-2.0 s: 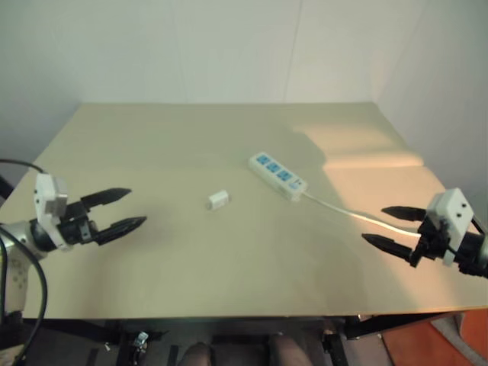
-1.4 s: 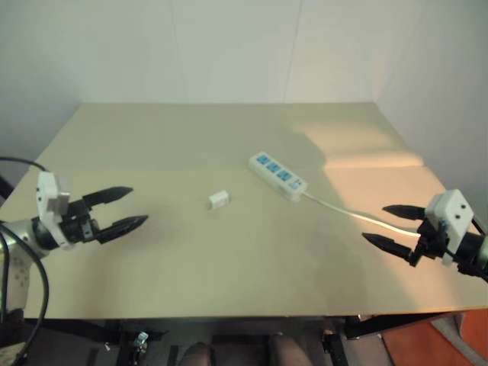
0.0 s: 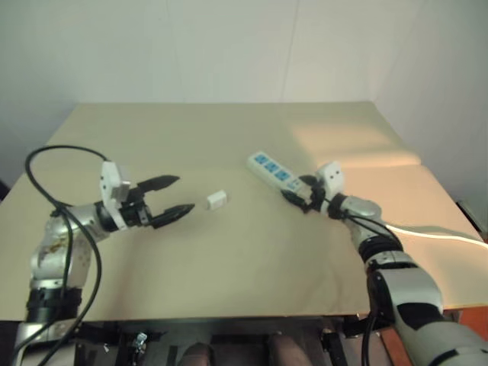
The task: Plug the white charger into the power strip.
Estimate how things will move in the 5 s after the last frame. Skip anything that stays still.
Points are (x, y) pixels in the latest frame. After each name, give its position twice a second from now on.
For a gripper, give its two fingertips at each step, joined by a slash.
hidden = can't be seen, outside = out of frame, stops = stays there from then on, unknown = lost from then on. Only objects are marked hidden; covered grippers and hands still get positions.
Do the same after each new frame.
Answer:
white power strip with blue sockets: (276, 176) (273, 176) (274, 179) (285, 190) (292, 197) (292, 197) (292, 197) (292, 197) (290, 197) (295, 206) (303, 236)
left gripper: (180, 178)/(195, 204) (187, 178)/(202, 205) (191, 179)/(207, 206) (193, 179)/(208, 207) (197, 178)/(212, 205) (199, 178)/(212, 205) (197, 177)/(211, 204) (196, 178)/(210, 206) (197, 179)/(210, 206) (194, 157)/(215, 181) (204, 132)/(226, 153)
right gripper: (298, 178)/(281, 191) (297, 180)/(279, 191) (298, 184)/(281, 194) (312, 198)/(293, 210) (320, 206)/(299, 217) (324, 202)/(302, 212) (319, 206)/(299, 217) (317, 204)/(297, 216) (316, 204)/(297, 216) (323, 210)/(306, 225) (337, 232)/(327, 254)

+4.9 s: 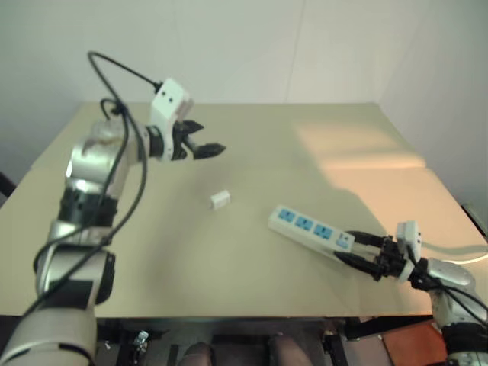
white power strip with blue sockets: (311, 233) (273, 246) (254, 250) (245, 251) (243, 250) (242, 249) (243, 249) (239, 245) stops
white charger: (220, 200) (217, 200) (217, 200) (217, 200) (217, 200) (215, 200) (247, 157) (238, 183) (241, 212) (252, 227) (254, 233)
left gripper: (204, 127)/(226, 147) (204, 155)/(227, 177) (213, 174)/(234, 192) (215, 187)/(234, 203) (216, 190)/(231, 203) (217, 192)/(229, 203) (252, 138)/(263, 150) (247, 163)/(250, 171) (251, 195)/(251, 204) (260, 212)/(260, 221) (262, 217)/(262, 227)
right gripper: (345, 232)/(333, 252) (306, 233)/(304, 262) (287, 235)/(285, 263) (277, 237)/(275, 265) (275, 237)/(272, 264) (274, 236)/(271, 264) (275, 236)/(272, 264) (270, 231)/(269, 260) stops

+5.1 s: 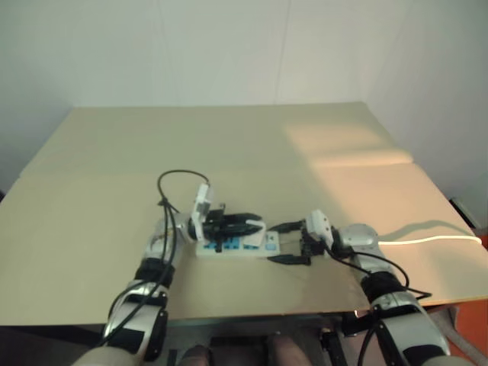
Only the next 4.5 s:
white charger: (254, 233) (255, 237) (248, 240) (246, 241) (246, 242) (246, 241) (247, 240) (249, 239) (254, 238) (255, 238)
left gripper: (262, 218)/(262, 228) (264, 223)/(265, 233) (256, 226)/(255, 237) (254, 228)/(254, 240) (253, 230)/(253, 242) (245, 224)/(244, 242) (232, 213)/(229, 240) (205, 201)/(206, 233) (156, 214)/(158, 248) (147, 216)/(152, 250)
right gripper: (268, 230)/(267, 259) (268, 230)/(266, 259) (262, 232)/(262, 260) (262, 232)/(262, 261) (262, 233)/(262, 261) (263, 232)/(262, 261) (263, 231)/(262, 261) (284, 226)/(283, 258) (345, 226)/(344, 263) (361, 230)/(359, 268)

